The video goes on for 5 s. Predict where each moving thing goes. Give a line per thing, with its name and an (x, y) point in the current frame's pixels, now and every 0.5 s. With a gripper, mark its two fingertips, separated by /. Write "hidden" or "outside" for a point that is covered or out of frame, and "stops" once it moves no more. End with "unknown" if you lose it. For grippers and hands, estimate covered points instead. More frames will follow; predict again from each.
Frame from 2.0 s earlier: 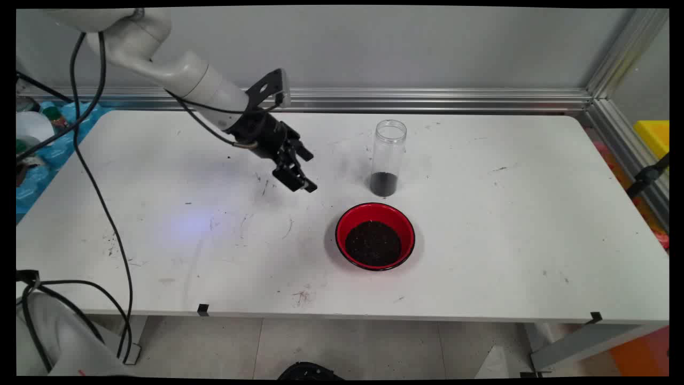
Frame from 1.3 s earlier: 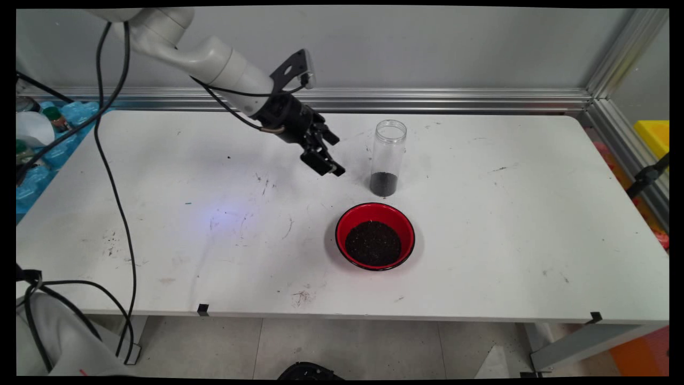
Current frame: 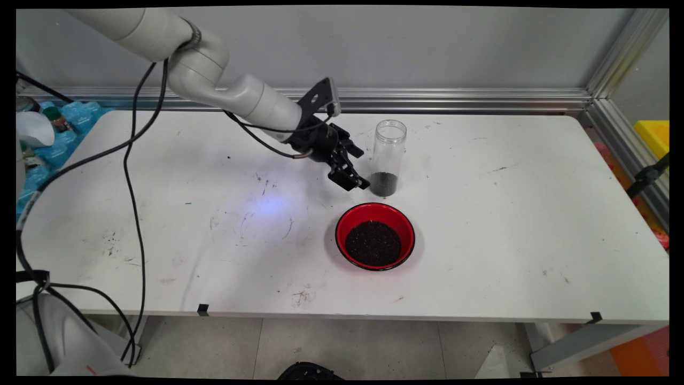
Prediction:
clear plastic jar: (387, 159) (387, 159) (387, 159) (387, 159) (387, 159) (390, 158) (390, 156) (389, 149) (388, 138) (389, 124) (392, 119)
black two-finger gripper: (369, 186)/(362, 155) (377, 189)/(369, 159) (384, 190)/(376, 159) (389, 191)/(382, 162) (392, 192)/(385, 163) (395, 191)/(387, 164) (395, 186)/(389, 167) (393, 181)/(388, 161) (391, 172)/(386, 152) (392, 160)/(388, 138) (392, 155)/(392, 131)

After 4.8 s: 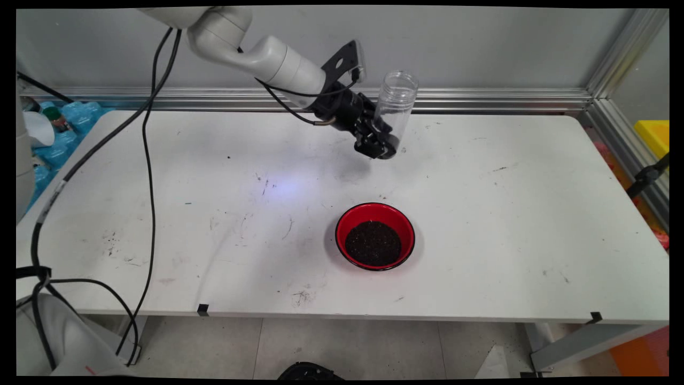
clear plastic jar: (392, 115) (391, 125) (389, 132) (386, 141) (386, 154) (389, 159) (391, 163) (392, 165) (391, 164) (392, 164) (399, 166)
black two-finger gripper: (394, 153)/(391, 130) (389, 159)/(393, 133) (386, 162)/(396, 134) (386, 164)/(402, 136) (389, 164)/(408, 140) (396, 158)/(414, 138) (401, 155)/(418, 136) (405, 153)/(420, 136) (410, 149)/(424, 136) (415, 146)/(428, 136) (425, 147)/(435, 140)

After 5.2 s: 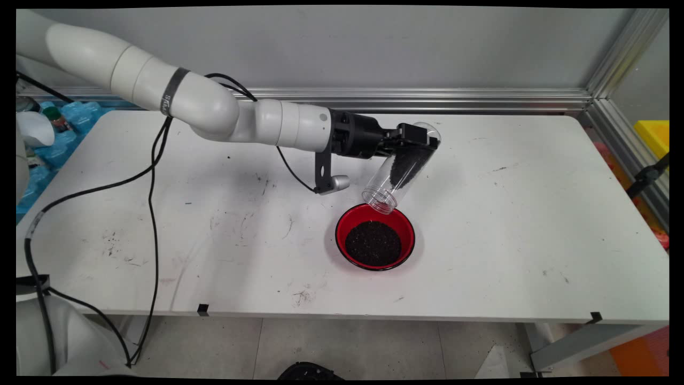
clear plastic jar: (402, 167) (408, 166) (414, 164) (419, 162) (421, 161) (420, 164) (418, 167) (417, 169) (415, 171) (414, 172) (418, 168)
black two-finger gripper: (429, 148)/(438, 142) (435, 145)/(444, 143) (441, 141)/(449, 142) (446, 138)/(453, 140) (450, 136)/(456, 140) (450, 137)/(455, 144) (449, 139)/(454, 148) stops

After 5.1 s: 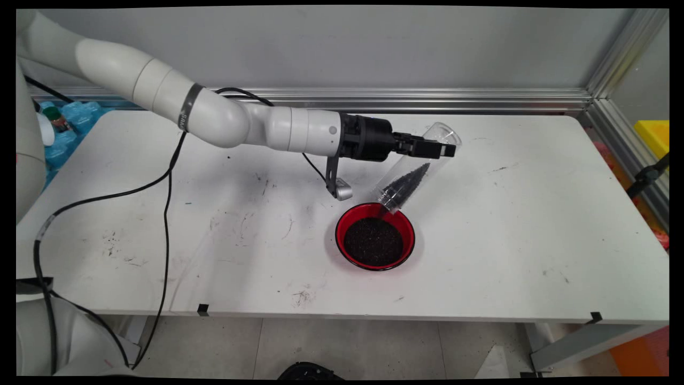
clear plastic jar: (420, 167) (425, 167) (426, 174) (422, 182) (421, 185) (415, 183) (413, 178) (409, 174) (402, 171) (390, 169) (379, 167)
black two-finger gripper: (452, 138)/(455, 151) (457, 138)/(459, 152) (458, 147)/(461, 159) (456, 156)/(459, 169) (454, 158)/(457, 172) (449, 155)/(452, 168) (445, 150)/(450, 161) (439, 148)/(447, 155) (429, 149)/(440, 149) (413, 153)/(426, 145) (397, 157)/(414, 141)

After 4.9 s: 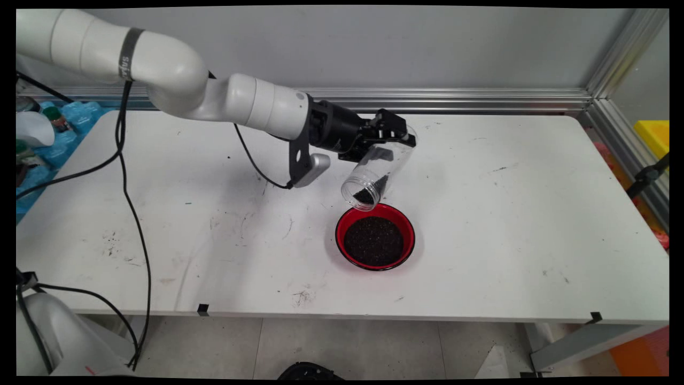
clear plastic jar: (379, 167) (374, 165) (379, 158) (388, 147) (398, 133) (408, 119) (413, 111) (412, 110) (407, 117) (402, 126) (396, 133)
black two-finger gripper: (399, 156)/(415, 141) (390, 159)/(408, 139) (390, 159)/(409, 136) (395, 157)/(411, 132) (401, 156)/(413, 128) (408, 154)/(415, 124) (413, 150)/(413, 120) (413, 151)/(411, 124) (409, 159)/(405, 135) (404, 166)/(399, 143) (399, 171)/(394, 150)

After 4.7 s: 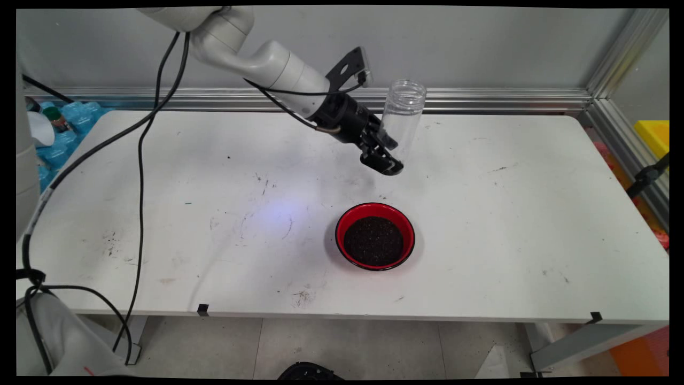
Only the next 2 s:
clear plastic jar: (400, 128) (395, 136) (390, 143) (388, 147) (387, 152)
black two-finger gripper: (402, 168)/(397, 145) (398, 173)/(392, 152) (394, 178)/(389, 157) (392, 179)/(387, 159) (392, 183)/(387, 164)

